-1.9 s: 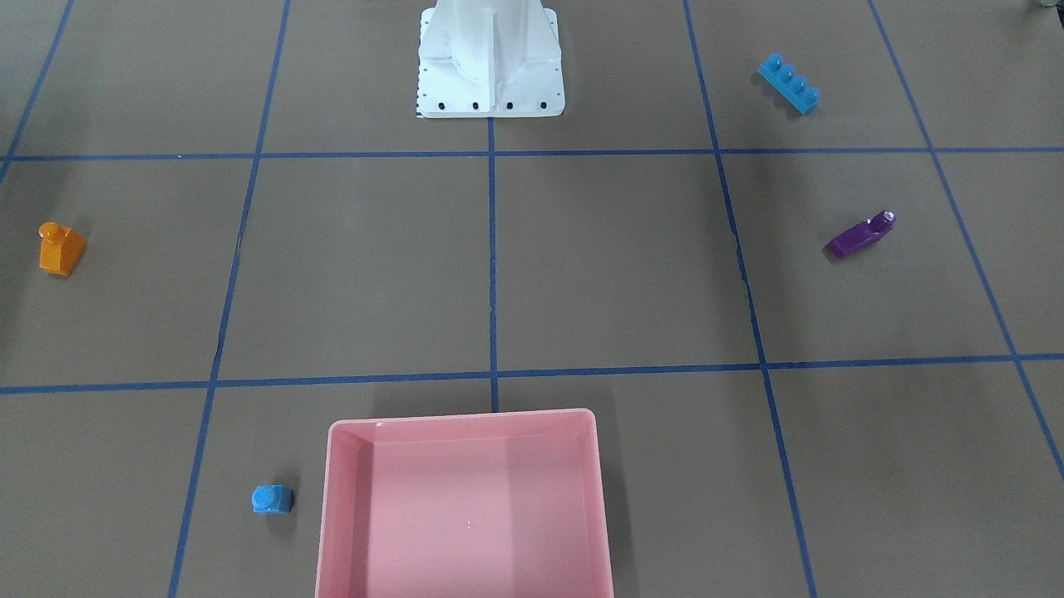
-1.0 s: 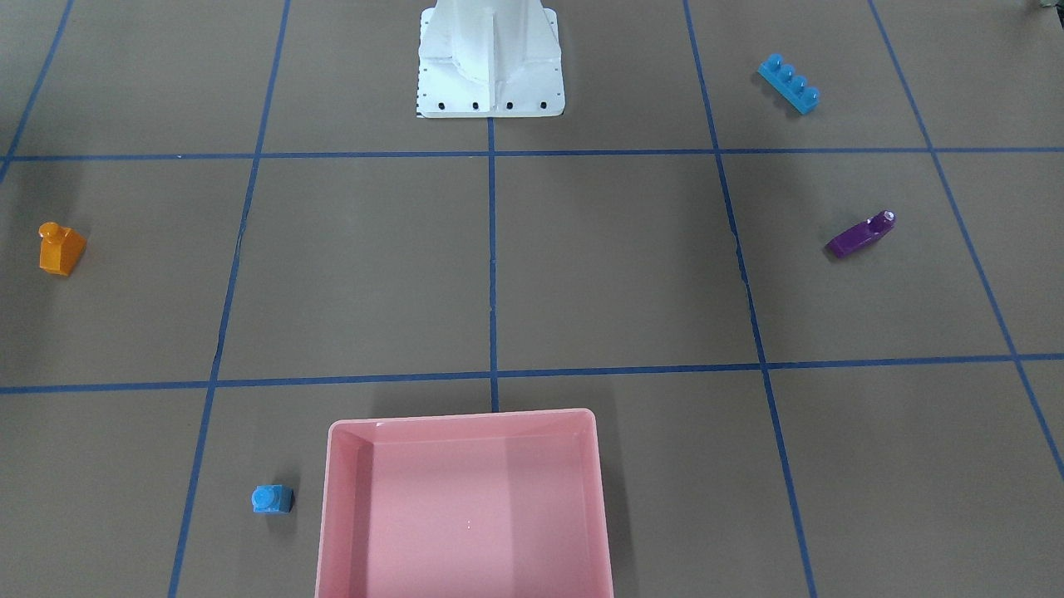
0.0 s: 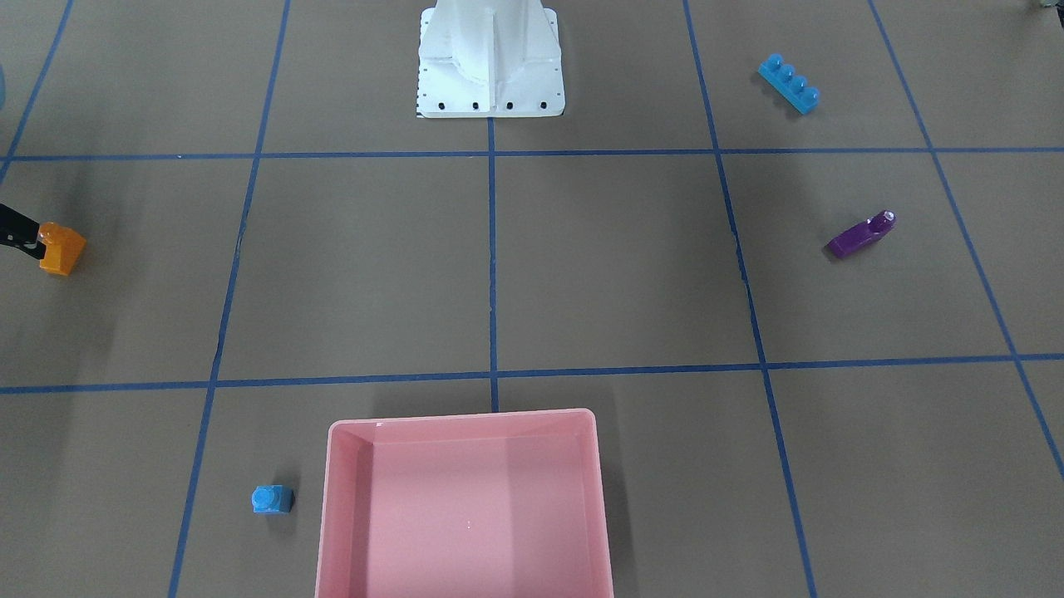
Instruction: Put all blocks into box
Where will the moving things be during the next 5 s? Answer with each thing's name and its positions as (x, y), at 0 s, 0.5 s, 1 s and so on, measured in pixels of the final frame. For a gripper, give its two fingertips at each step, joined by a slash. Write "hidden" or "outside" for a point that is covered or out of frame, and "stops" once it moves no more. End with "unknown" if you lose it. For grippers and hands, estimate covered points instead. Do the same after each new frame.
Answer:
orange block: (61, 249) (61, 251) (60, 253) (50, 253) (11, 248) (5, 244) (97, 297) (188, 351) (262, 399) (319, 443) (376, 485)
robot's left gripper: outside outside outside outside outside/(1010, 185) (990, 210)/(930, 188) (929, 216)/(879, 183) (899, 234)/(854, 200) (896, 247)/(851, 213) (887, 247)/(844, 213) (882, 247)/(845, 217)
robot's right gripper: (54, 256)/outside (89, 251)/(29, 256) (92, 244)/(48, 248) (73, 247)/(51, 249) (27, 238)/(5, 240) (17, 250)/outside (103, 260)/(75, 261) (213, 319)/(182, 318) (310, 393)/(279, 392) (369, 444)/(338, 445) (417, 475)/(388, 478)

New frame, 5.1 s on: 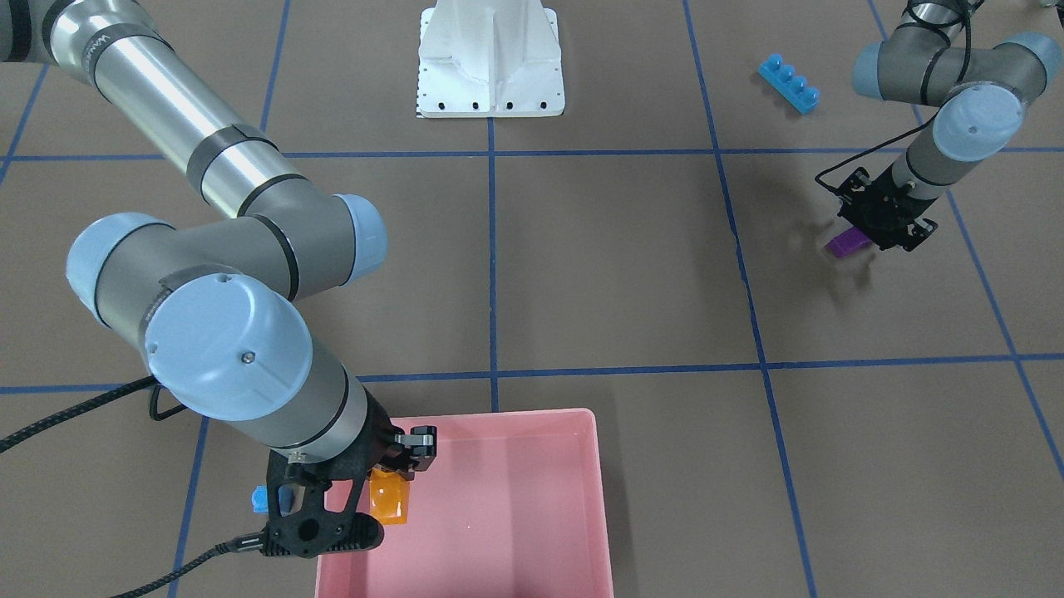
orange block: (389, 495) (441, 495) (460, 494) (460, 492) (460, 491) (460, 490) (460, 490) (459, 489) (454, 485) stops
purple curved block: (859, 234) (856, 227) (821, 259) (768, 315) (714, 371) (601, 420) (525, 445) (500, 465) (518, 489) (535, 512) (542, 525)
small blue block: (271, 498) (271, 498) (271, 498) (271, 498) (271, 498) (271, 498) (271, 498) (263, 502) (240, 513) (217, 524) (254, 526)
robot's left gripper: (880, 245)/(848, 219) (870, 231)/(853, 220) (880, 218)/(861, 207) (882, 247)/(857, 239) (765, 333)/(735, 328) (601, 405)/(570, 403) (515, 436)/(484, 436) (498, 445)/(468, 445) (493, 465)/(463, 466) (499, 464)/(455, 465) (528, 445)/(448, 445)
robot's right gripper: (424, 480)/(395, 482) (468, 485)/(389, 490) (409, 479)/(315, 481) (239, 455)/(143, 471) (239, 441)/(154, 457) (274, 479)/(198, 494) (298, 492)/(227, 510) (306, 495)/(240, 512) (282, 506)/(244, 515) (243, 526)/(215, 532) (245, 540)/(213, 546)

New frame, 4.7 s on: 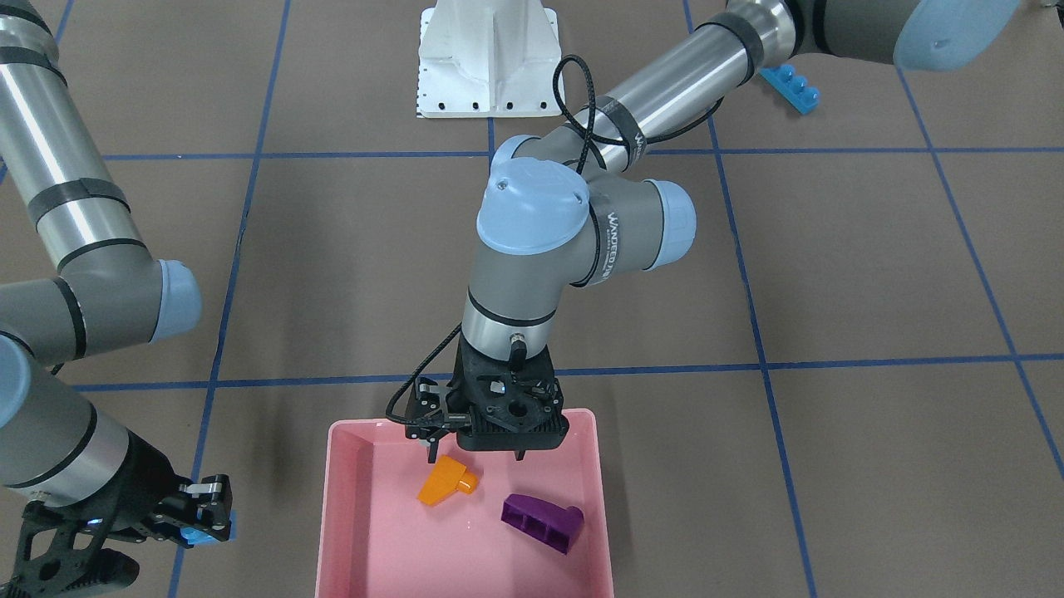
small blue block: (208, 528) (284, 525) (360, 521) (423, 517) (438, 513) (454, 509) (462, 507) stops
robot's left gripper: (512, 457)/(440, 459) (559, 427)/(479, 425) (710, 343)/(634, 333) (827, 225)/(759, 218) (898, 137)/(840, 146) (850, 110)/(804, 124) (809, 79)/(766, 94) (814, 69)/(771, 85) (810, 68)/(770, 83) (799, 74)/(775, 83) (796, 65)/(782, 70)
robot's right gripper: (229, 532)/(200, 539) (288, 535)/(254, 540) (409, 530)/(377, 535) (445, 527)/(385, 537) (451, 512)/(370, 527) (413, 470)/(332, 483) (295, 379)/(211, 389) (217, 311)/(134, 322) (150, 284)/(66, 297) (99, 268)/(12, 282) (36, 252)/outside

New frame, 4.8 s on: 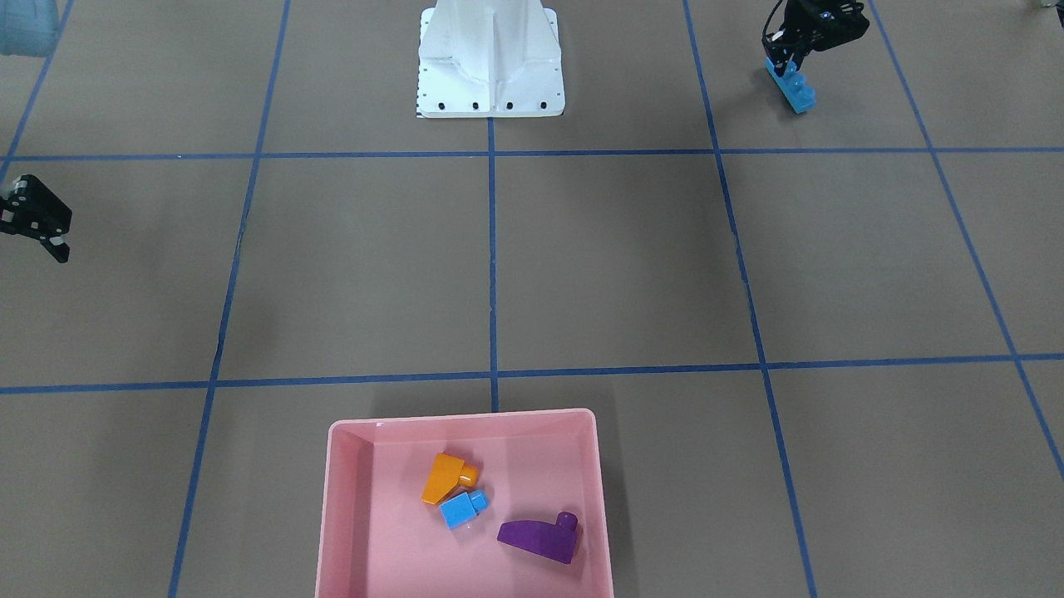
long blue block: (790, 85) (797, 74) (791, 73) (759, 94) (677, 152) (618, 204) (578, 249) (538, 294) (503, 356) (473, 432) (454, 476)
robot's left gripper: (793, 72)/(778, 77) (801, 53)/(786, 59) (800, 56)/(786, 61) (759, 85)/(745, 87) (675, 139)/(657, 142) (612, 184)/(592, 187) (580, 208)/(559, 212) (530, 264)/(508, 269) (508, 329)/(484, 336) (467, 417)/(443, 427) (448, 454)/(424, 465)
robot's right gripper: (64, 259)/outside outside outside outside outside outside outside outside outside outside outside

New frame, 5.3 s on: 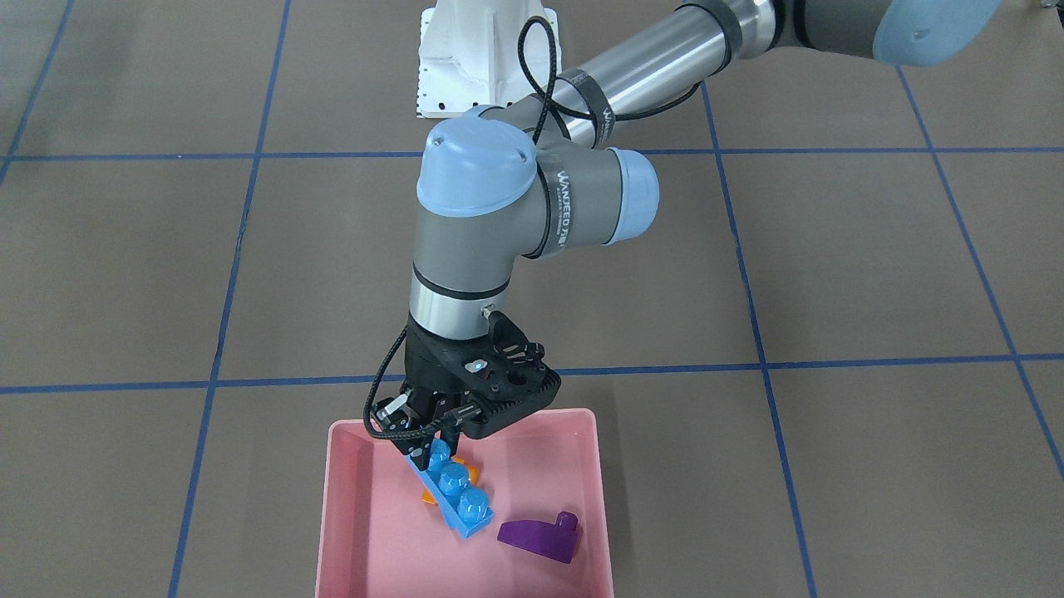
long blue block: (449, 488) (452, 510) (455, 530) (455, 530) (455, 532) (447, 551) (439, 569) (432, 586) stops
green block: hidden hidden hidden hidden (347, 433) (408, 444) (468, 455) (524, 465) stops
robot's left gripper: (451, 470)/(424, 484) (454, 448)/(388, 476) (495, 421)/(413, 451) (648, 406)/(568, 429) (782, 370)/(709, 382) (850, 325)/(779, 333) (888, 299)/(818, 307) (1005, 264)/(930, 265) outside outside outside
robot's right gripper: outside outside outside (167, 325)/(132, 325) (367, 467)/(334, 466) (442, 499)/(412, 501) (471, 493)/(402, 501) (371, 449)/(273, 476) (125, 404)/(26, 435) outside outside

